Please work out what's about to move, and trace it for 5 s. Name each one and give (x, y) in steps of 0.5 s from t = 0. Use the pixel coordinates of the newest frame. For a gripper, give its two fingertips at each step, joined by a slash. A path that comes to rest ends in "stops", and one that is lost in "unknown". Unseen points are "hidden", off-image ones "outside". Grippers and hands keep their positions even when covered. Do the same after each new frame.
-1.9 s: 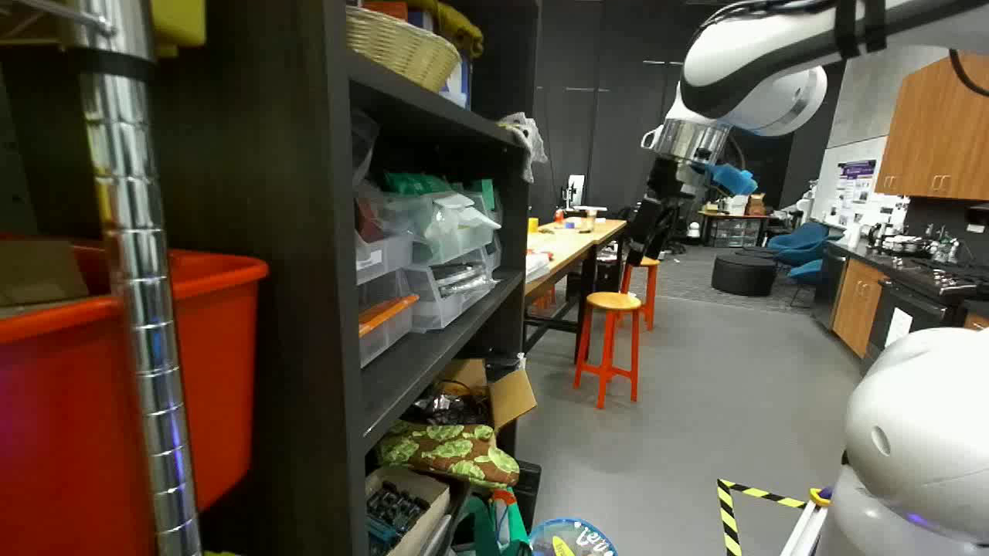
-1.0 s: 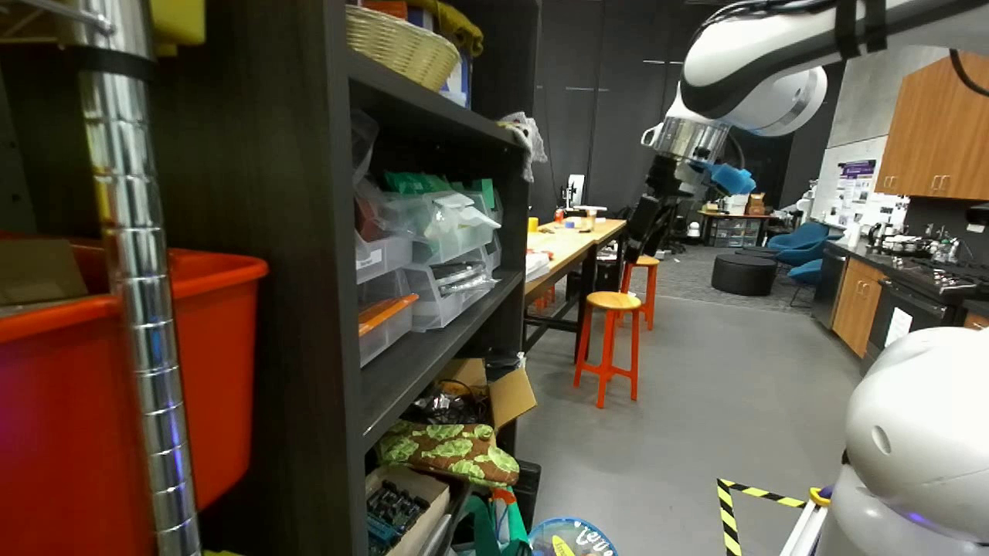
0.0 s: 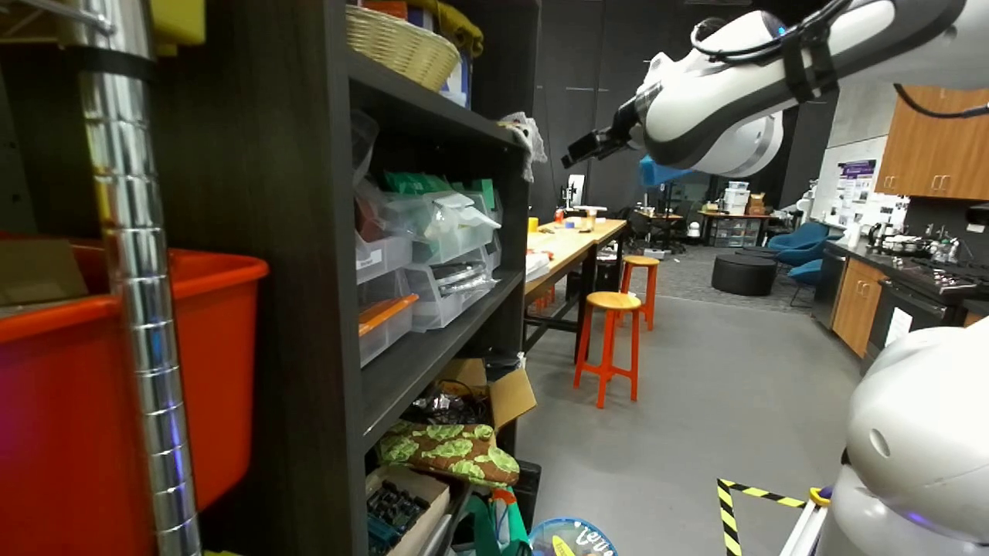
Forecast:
gripper: (594, 156)/(562, 164) (593, 151)/(561, 158) (603, 110)/(567, 117) outside outside outside outside outside outside outside/(497, 20) outside/(477, 25)

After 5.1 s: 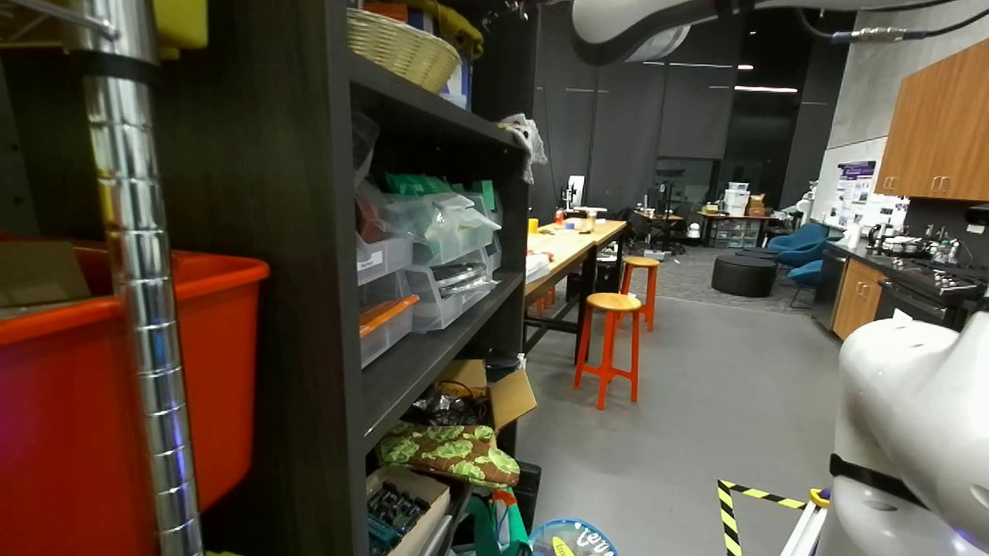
gripper: outside/(474, 24) outside outside/(473, 5) outside outside outside/(472, 38) (479, 37)/(494, 68) (485, 40)/(506, 62) (484, 38)/(502, 62) (476, 19)/(481, 55) (464, 9)/(464, 49)

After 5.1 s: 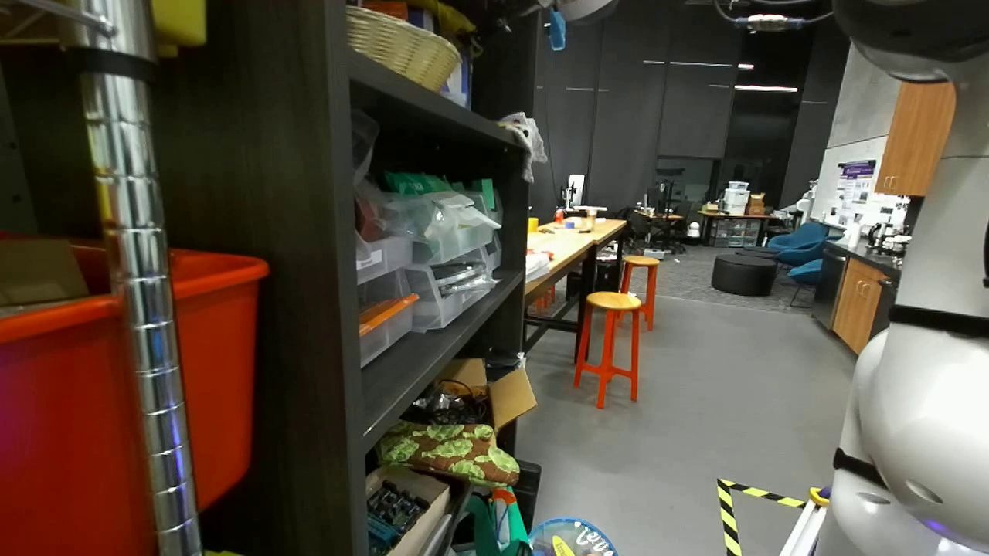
mustard yellow cloth: (450, 23) (450, 23) (450, 22) (450, 21) (452, 19) (459, 16) (473, 20) (506, 36) (547, 60) (548, 76) (525, 90)
gripper: outside/(460, 42) outside/(450, 32) outside/(445, 26) (445, 2)/(444, 12) (447, 6)/(447, 7) (460, 8)/(460, 9) outside outside outside outside outside

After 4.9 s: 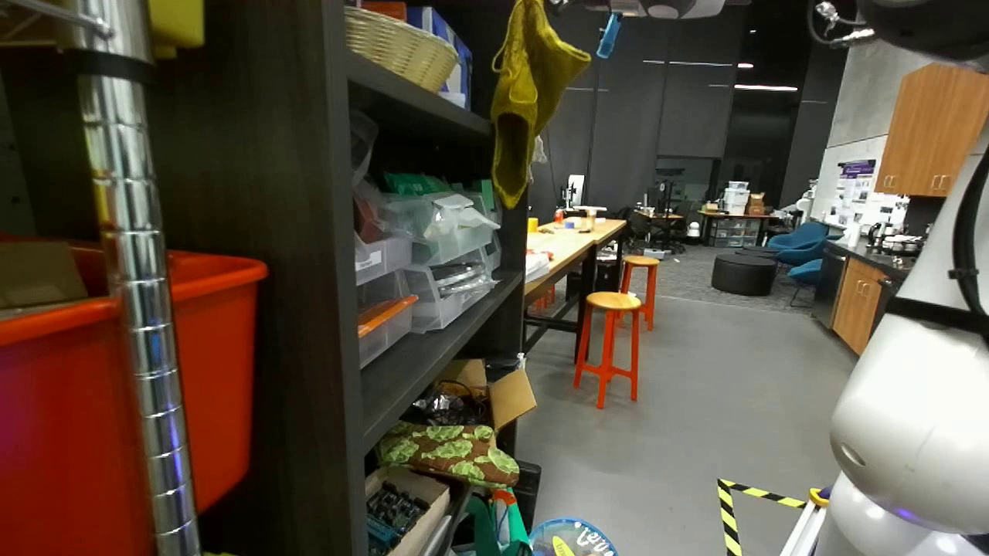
mustard yellow cloth: (529, 87) (516, 99) (505, 118) (502, 141) (505, 161) (505, 168) (505, 173) (505, 177) stops
gripper: outside outside (479, 26)/(479, 27) (473, 58)/(472, 59) (469, 85)/(469, 86) (466, 100)/(466, 101) (460, 112)/(461, 113) (458, 111)/(459, 113) (453, 108)/(453, 110) (447, 105)/(448, 107) (443, 104)/(444, 105)

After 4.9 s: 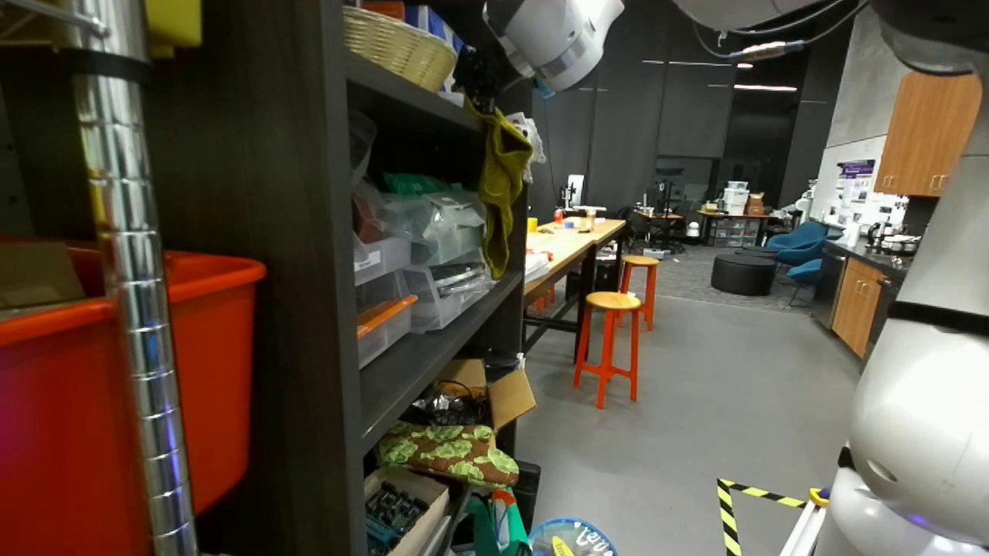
gripper: (444, 104)/(444, 106) (442, 104)/(443, 105) (445, 101)/(445, 102) (449, 103)/(450, 104) (471, 106)/(471, 107) (481, 103)/(481, 104) (486, 101)/(486, 102) (482, 109)/(482, 110) (473, 116)/(473, 117) stops

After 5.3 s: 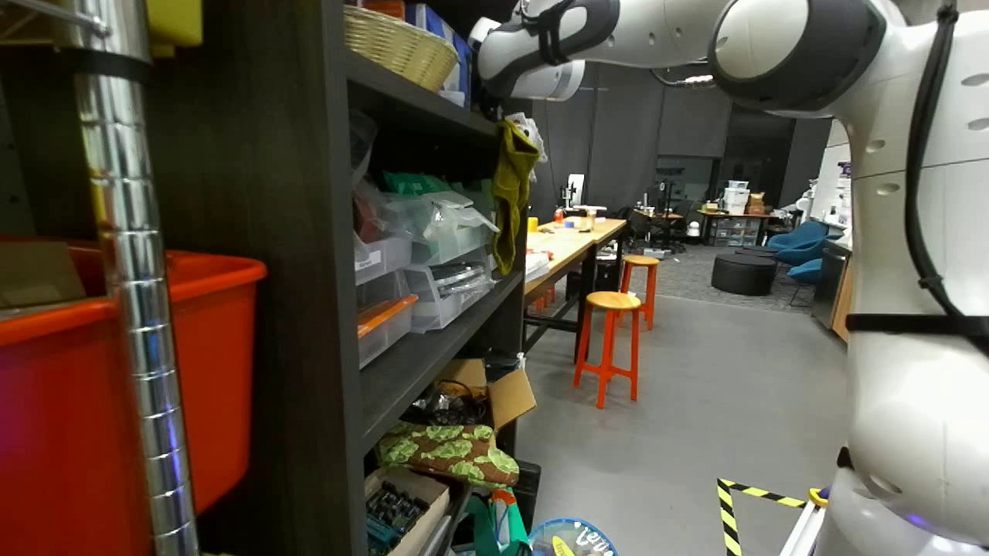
gripper: (471, 119)/(471, 120) (461, 112)/(462, 113) (450, 110)/(451, 111) (445, 107)/(446, 108) (449, 96)/(450, 97) (467, 82)/(467, 84) (483, 93)/(483, 94) (500, 96)/(500, 97) (487, 116)/(487, 117) (479, 123)/(479, 124) (469, 126)/(470, 127)

